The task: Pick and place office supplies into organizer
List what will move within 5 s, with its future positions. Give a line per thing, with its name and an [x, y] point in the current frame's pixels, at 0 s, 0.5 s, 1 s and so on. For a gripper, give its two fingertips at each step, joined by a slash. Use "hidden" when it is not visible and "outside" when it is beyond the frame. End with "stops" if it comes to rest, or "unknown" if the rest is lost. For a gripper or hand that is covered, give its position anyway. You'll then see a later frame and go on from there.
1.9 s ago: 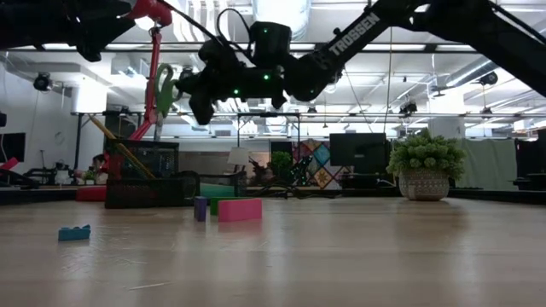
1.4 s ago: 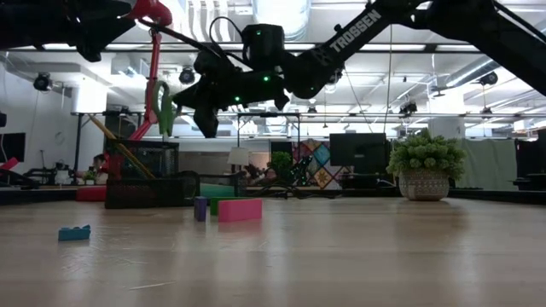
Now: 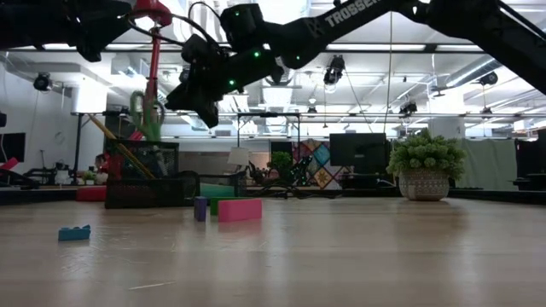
green scissors: [150, 125] [137, 131] [124, 137] [119, 139] stops
robot's left gripper: [136, 23]/[132, 12] [136, 23]/[132, 12] [136, 26]/[133, 15] [136, 26]/[133, 15] [137, 27]/[133, 16] [137, 27]/[134, 17] [139, 30]/[136, 19] [141, 32]/[138, 22] [159, 17]/[153, 3] [209, 29]/[204, 16] [236, 69]/[232, 55]
robot's right gripper: [164, 102]/[165, 96] [171, 85]/[173, 82] [208, 112]/[207, 111] [228, 100]/[227, 100] [245, 110]/[245, 111] [271, 92]/[271, 94] [373, 83]/[372, 86] [414, 76]/[413, 77] [420, 44]/[420, 45] [430, 16]/[430, 18] [438, 2]/[439, 3]

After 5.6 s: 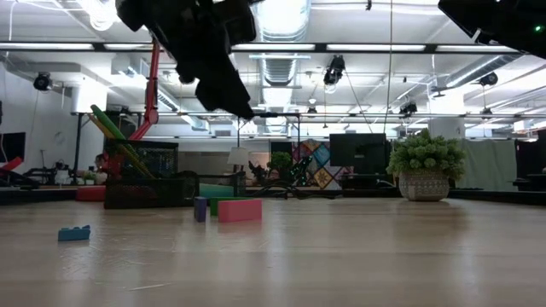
green block: [229, 206] [229, 206] [229, 206] [229, 206] [229, 206] [229, 206] [229, 206] [230, 206] [235, 201] [235, 192] [217, 186]
robot's left gripper: [251, 108]/[247, 93] [243, 151]/[240, 138] [234, 172]/[232, 167] [240, 184]/[238, 182] [238, 195]/[236, 195] [240, 203]/[238, 204] [240, 203]/[238, 204] [239, 204]/[237, 204] [239, 201]/[239, 201] [245, 187]/[245, 187] [217, 183]/[217, 183]

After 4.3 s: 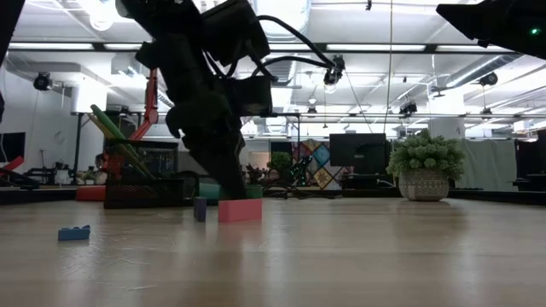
green block: [241, 195] [225, 188] [203, 184] [187, 166] [172, 145] [160, 161] [152, 170] [151, 170] [151, 172] [149, 186] [148, 194]
robot's left gripper: [246, 192]/[246, 192] [232, 183]/[232, 183] [209, 184]/[209, 185] [197, 162]/[197, 162] [175, 147]/[176, 147] [156, 164]/[156, 165] [153, 167]/[153, 168] [153, 168]/[153, 168] [151, 171]/[152, 172] [149, 171]/[152, 174] [152, 167]/[156, 173]

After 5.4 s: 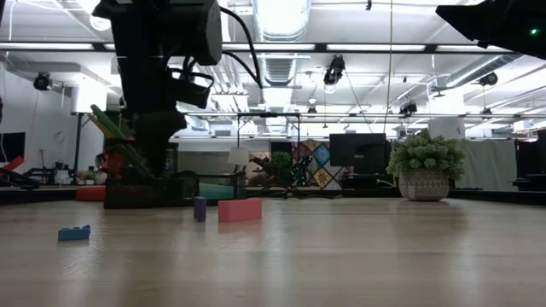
purple block: [200, 209] [200, 209] [200, 209] [200, 209] [200, 209] [200, 209] [200, 209] [205, 209] [192, 208] [186, 191] [173, 173]
robot's left gripper: [159, 163]/[162, 169] [228, 152]/[222, 154] [220, 149]/[199, 152] [216, 186]/[194, 194] [218, 196]/[195, 205] [218, 196]/[196, 205] [217, 197]/[196, 205] [207, 200]/[206, 201] [191, 203]/[190, 204] [190, 182]/[190, 182] [174, 169]/[174, 169]

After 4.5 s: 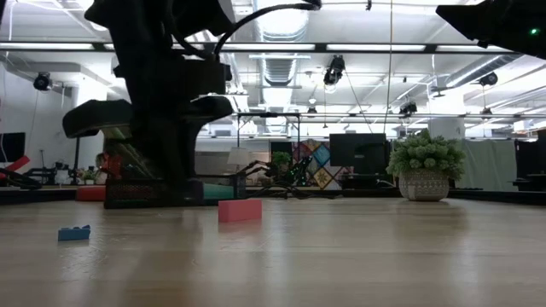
purple block: [186, 191] [173, 173] [161, 161] [155, 156] [143, 174] [143, 174] [143, 174] [140, 182] [136, 193] stops
robot's left gripper: [190, 182]/[190, 182] [174, 169]/[174, 169] [163, 151]/[163, 151] [160, 157]/[160, 157] [146, 170]/[146, 170] [145, 170]/[146, 171] [145, 170]/[146, 172] [141, 172]/[142, 174] [140, 170]/[143, 176] [152, 162]/[154, 167] [167, 151]/[170, 154]

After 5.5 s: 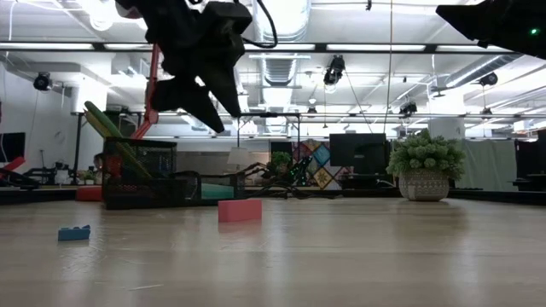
pink block: [240, 210] [240, 210] [240, 210] [240, 210] [240, 210] [240, 210] [237, 210] [226, 210] [197, 152] [181, 148] [164, 151]
robot's left gripper: [224, 123]/[237, 109] [228, 127]/[247, 110] [223, 158]/[246, 150] [230, 172]/[254, 167] [231, 193]/[255, 190] [236, 208]/[259, 208] [241, 208]/[257, 209] [235, 209]/[236, 208] [204, 155]/[205, 155] [186, 151]/[186, 151] [167, 154]/[167, 155]

